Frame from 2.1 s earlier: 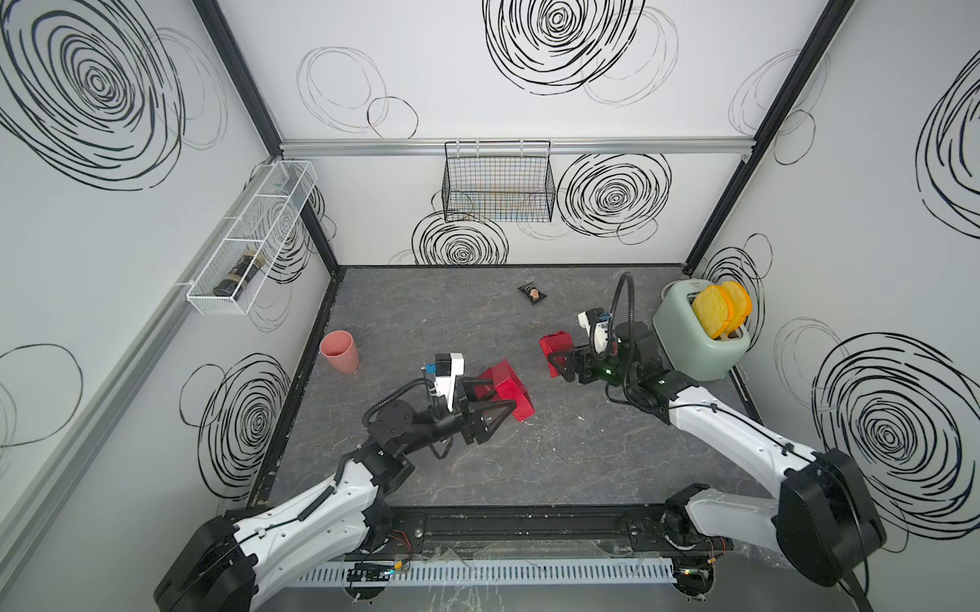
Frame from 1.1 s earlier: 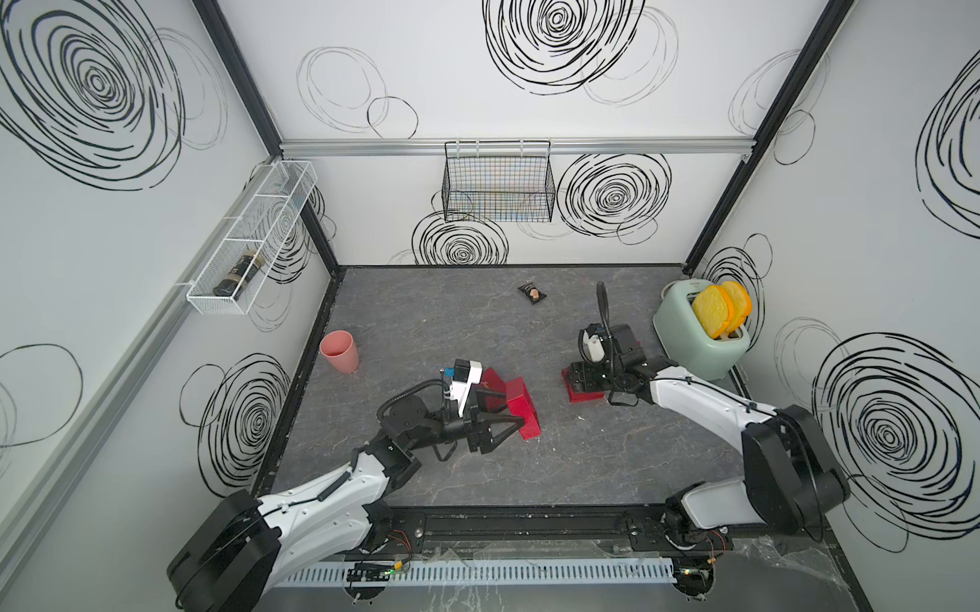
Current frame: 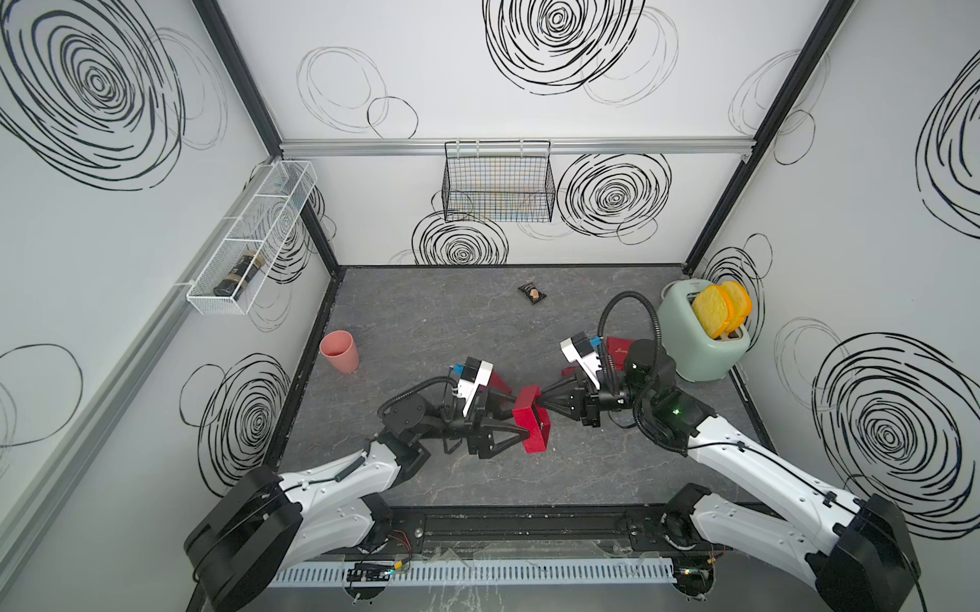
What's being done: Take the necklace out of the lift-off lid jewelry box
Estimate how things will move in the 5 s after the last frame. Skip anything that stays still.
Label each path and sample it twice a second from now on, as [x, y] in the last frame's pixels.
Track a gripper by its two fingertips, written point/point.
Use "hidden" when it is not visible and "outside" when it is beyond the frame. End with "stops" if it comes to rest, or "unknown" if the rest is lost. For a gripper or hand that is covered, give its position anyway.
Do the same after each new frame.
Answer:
red jewelry box base: [531, 419] [538, 425] [544, 431] [547, 435] [548, 439] [549, 442] stops
left gripper: [516, 401]/[528, 435] [502, 402]/[521, 428] [488, 403]/[514, 420] [486, 411]/[514, 424] [493, 423]/[517, 433] [500, 434]/[521, 443] [507, 439]/[526, 447] [514, 440]/[533, 449] [522, 441]/[541, 450] [529, 437]/[545, 446] [536, 434]/[549, 442]
right gripper: [537, 396]/[537, 402] [545, 405]/[549, 418] [553, 413]/[560, 433] [552, 419]/[561, 442] [545, 424]/[554, 447] [539, 429]/[548, 452] [538, 428]/[547, 449] [543, 422]/[549, 441] [547, 416]/[551, 433] stops

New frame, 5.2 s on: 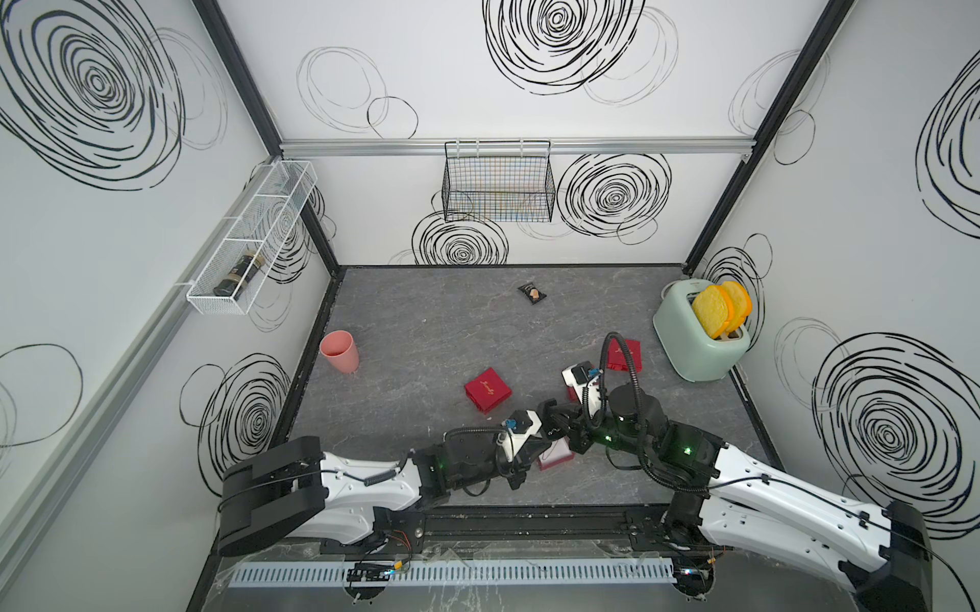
black foam insert: [551, 419] [557, 405] [564, 392] [570, 378] [581, 367] [593, 353] [602, 369] [603, 392] [586, 410] [573, 422] [563, 432]
thin silver necklace: hidden hidden hidden [574, 419] [580, 421] [581, 438] hidden hidden hidden [423, 326] [423, 326]
left gripper: [539, 433]/[551, 441] [545, 442]/[556, 450] [551, 450]/[560, 460] [557, 459]/[565, 470] [566, 467]/[574, 478] [573, 474]/[580, 487] [567, 434]/[573, 443] [548, 380]/[555, 387] [495, 319]/[496, 332] [443, 311]/[446, 328] [415, 334]/[421, 353]
right gripper: [548, 412]/[553, 425] [556, 398]/[559, 412] [563, 385]/[566, 398] [571, 372]/[573, 384] [582, 361]/[582, 373] [596, 347]/[594, 359] [604, 361]/[602, 373] [603, 385]/[602, 397] [586, 403]/[586, 415] [571, 415]/[573, 428] [558, 424]/[562, 438]

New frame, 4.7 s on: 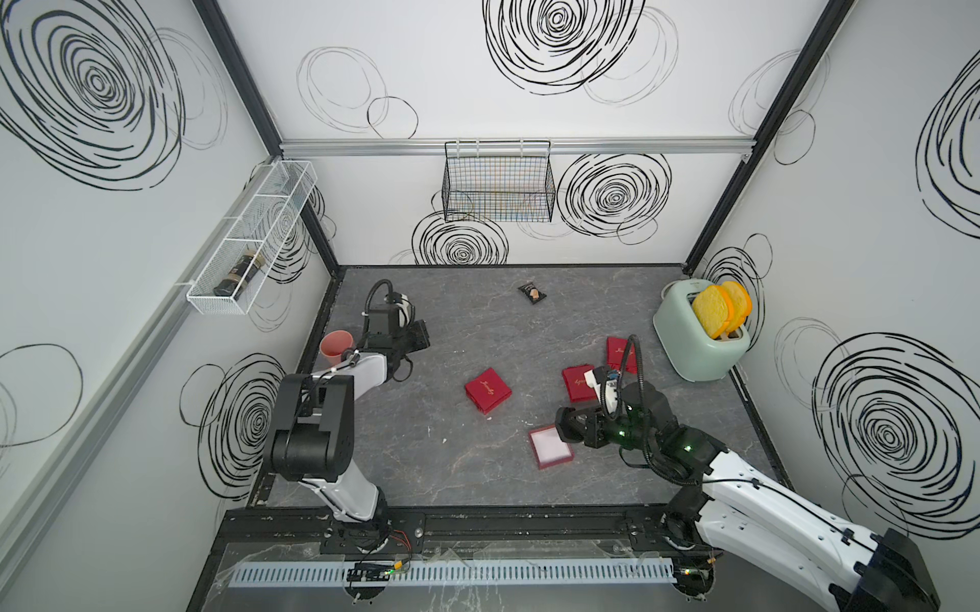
black foam insert: [570, 425] [559, 436] [552, 437] stops
left gripper: [423, 321]/[427, 340] [410, 343]/[416, 361] [418, 346]/[422, 365] [460, 373]/[468, 380] [496, 419]/[512, 419] [512, 444]/[527, 450] [514, 447]/[531, 453] [513, 447]/[529, 453] stops
right gripper: [565, 418]/[568, 431] [553, 428]/[557, 442] [546, 429]/[551, 444] [543, 431]/[548, 446] [543, 431]/[549, 448] [541, 435]/[549, 452] [542, 437]/[549, 454] [546, 439]/[553, 458] [550, 438]/[558, 459] [544, 435]/[552, 454] [541, 439]/[550, 459]

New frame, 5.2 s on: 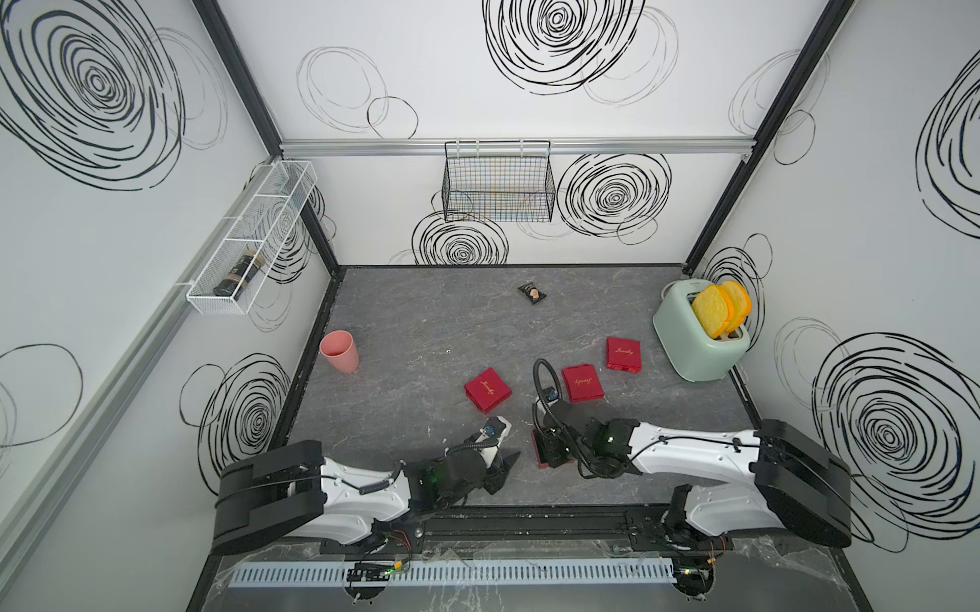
left gripper: [505, 445]/[521, 451] [505, 442]/[521, 445] [499, 437]/[515, 440] [492, 433]/[509, 435] [484, 429]/[502, 429] [484, 429]/[502, 431] [486, 430]/[505, 434] [487, 432]/[507, 438] [486, 432]/[506, 438] [487, 435]/[506, 441] [490, 441]/[507, 447]
right gripper: [541, 441]/[550, 462] [552, 438]/[561, 458] [548, 436]/[557, 457] [540, 435]/[550, 456] [531, 433]/[542, 455] [547, 412]/[554, 432] [568, 387]/[571, 406] [574, 379]/[578, 397] [567, 379]/[573, 397] [562, 382]/[568, 400] [556, 387]/[562, 404]

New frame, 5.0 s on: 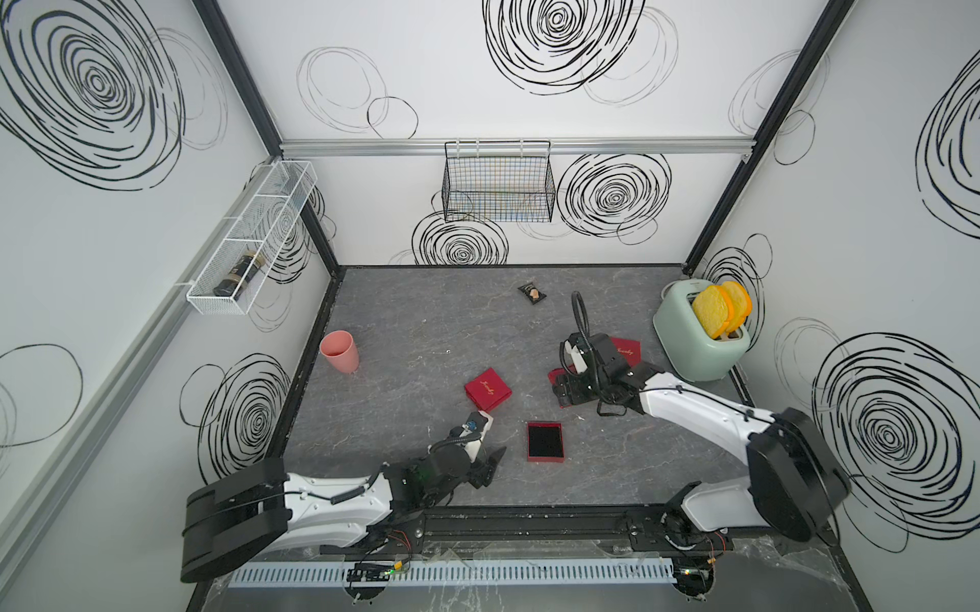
red jewelry box lid: [568, 384] [567, 428] [562, 431] [560, 433] [558, 428] [553, 428] [546, 433] stops
left gripper: [490, 441]/[507, 447] [509, 440]/[522, 447] [519, 438]/[528, 450] [529, 436]/[535, 452] [526, 433]/[533, 451] [523, 431]/[531, 449] [519, 430]/[527, 447] [517, 430]/[524, 447] [516, 430]/[525, 447] [515, 429]/[523, 446] [504, 423]/[517, 433]
right gripper: [556, 387]/[562, 404] [558, 428]/[567, 446] [553, 430]/[562, 448] [551, 430]/[562, 447] [549, 426]/[560, 445] [544, 427]/[555, 445] [537, 433]/[547, 450] [531, 433]/[544, 449] stops

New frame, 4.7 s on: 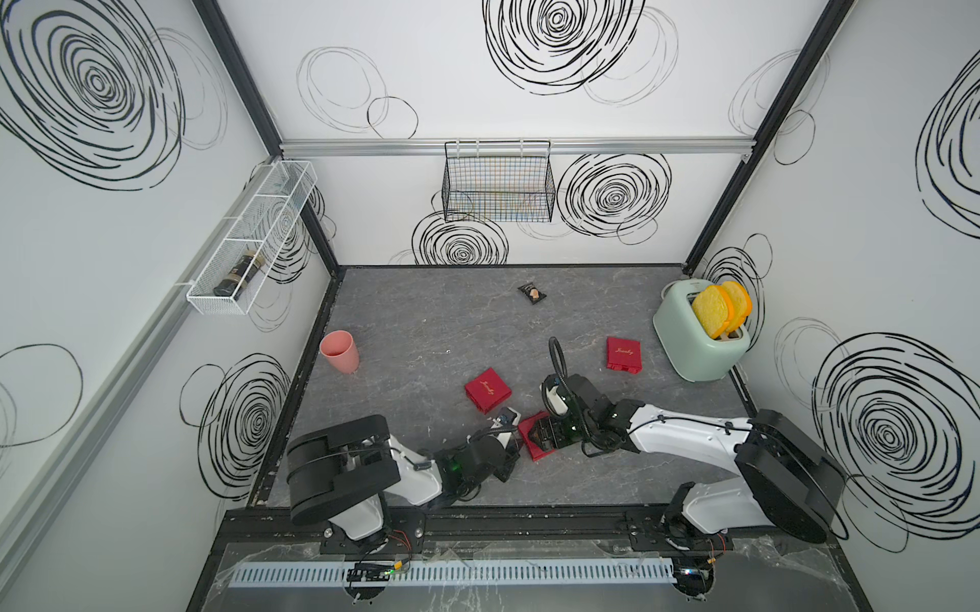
red jewelry box lid: [539, 433] [539, 436] [541, 438] [543, 431] [545, 425] [573, 372] [582, 356] stops
red jewelry box base: [539, 436] [539, 439] [541, 441] [543, 434] [545, 428] [573, 375] [582, 359] stops
left gripper: [514, 428]/[522, 445] [498, 419]/[513, 425] [476, 421]/[496, 424] [477, 421]/[497, 426] [478, 422]/[497, 428] [478, 422]/[498, 428] [474, 419]/[495, 425] [471, 392]/[491, 396] [474, 379]/[488, 384] [488, 390]/[500, 397] [492, 398]/[505, 405]
right gripper: [530, 433]/[542, 448] [524, 427]/[537, 450] [513, 435]/[528, 457] [521, 431]/[535, 454] [530, 428]/[542, 451] [560, 371]/[564, 391] [568, 349]/[571, 368] [549, 364]/[556, 383] [530, 399]/[543, 418] [523, 402]/[537, 419] [514, 393]/[527, 410]

